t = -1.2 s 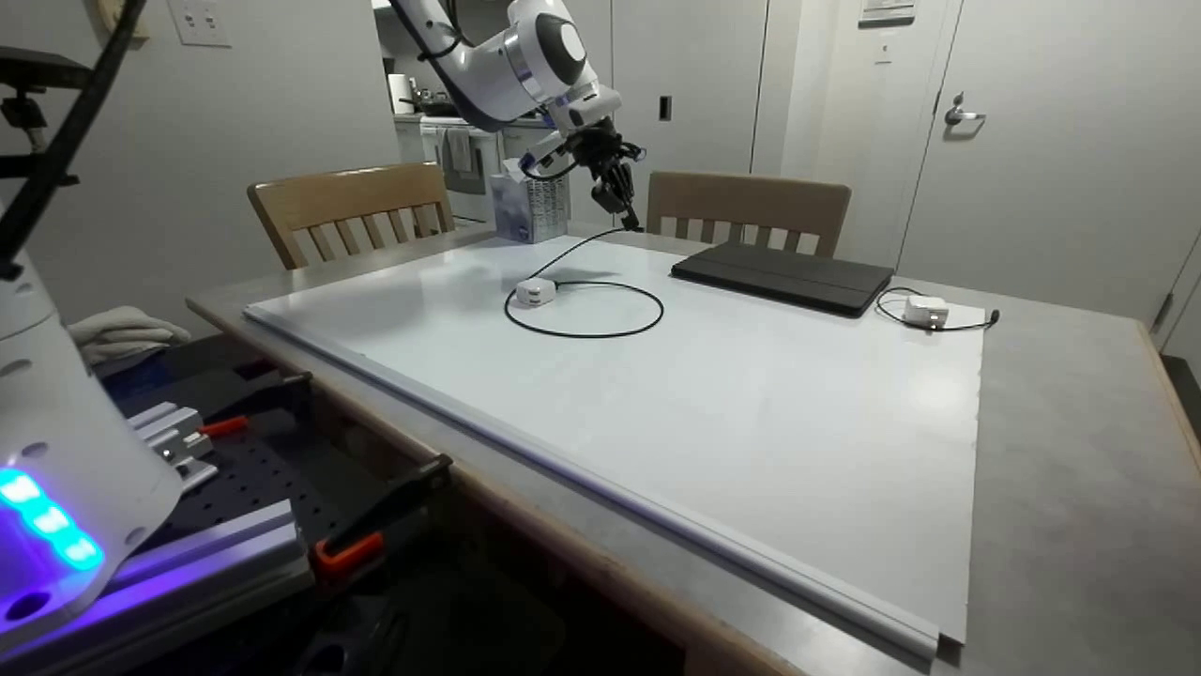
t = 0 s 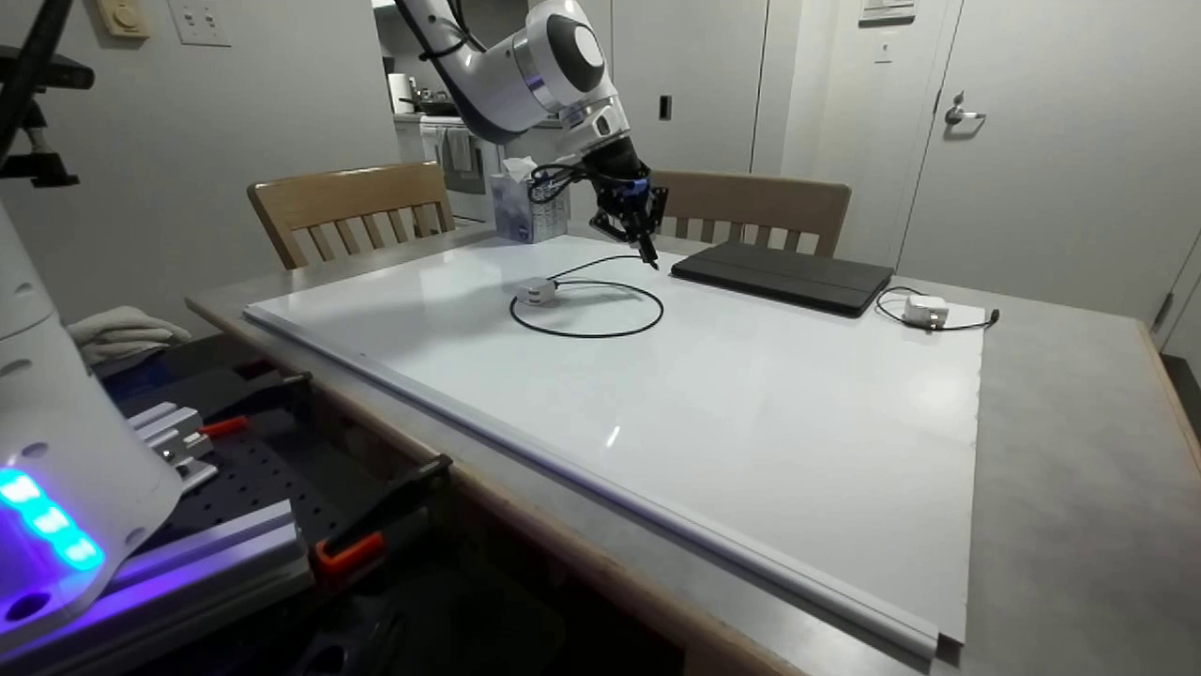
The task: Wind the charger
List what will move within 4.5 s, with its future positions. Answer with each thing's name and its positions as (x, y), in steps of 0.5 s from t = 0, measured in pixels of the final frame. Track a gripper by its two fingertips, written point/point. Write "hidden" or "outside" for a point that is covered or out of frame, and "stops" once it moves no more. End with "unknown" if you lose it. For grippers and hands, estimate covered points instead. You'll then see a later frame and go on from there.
white charger with black cable: (580, 299) (580, 299) (580, 299) (574, 301) (568, 304) (567, 304) (565, 308) (556, 310) stops
gripper: (649, 259)/(651, 258) (656, 261)/(659, 260) (712, 252)/(715, 250) (700, 275)/(703, 274) (641, 287)/(644, 287) (654, 287)/(657, 287) (686, 297)/(690, 297) (616, 307)/(620, 307) (608, 311)/(612, 311) (568, 287)/(573, 288)

